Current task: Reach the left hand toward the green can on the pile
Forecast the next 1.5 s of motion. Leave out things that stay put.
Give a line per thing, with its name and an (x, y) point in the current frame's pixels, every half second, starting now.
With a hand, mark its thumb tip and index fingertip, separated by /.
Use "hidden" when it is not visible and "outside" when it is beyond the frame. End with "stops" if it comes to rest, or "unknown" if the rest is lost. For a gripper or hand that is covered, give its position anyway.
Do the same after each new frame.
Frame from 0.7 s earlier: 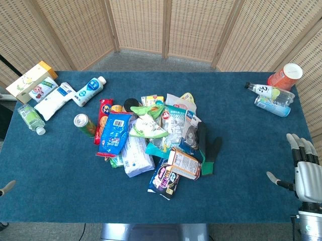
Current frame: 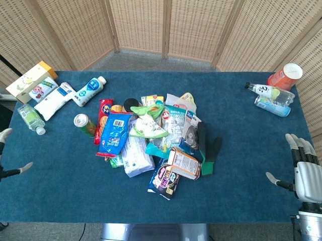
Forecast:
left robot hand: (32, 163)/(12, 130) (67, 141)/(48, 110) (90, 132)/(75, 106) (96, 130)/(86, 113)

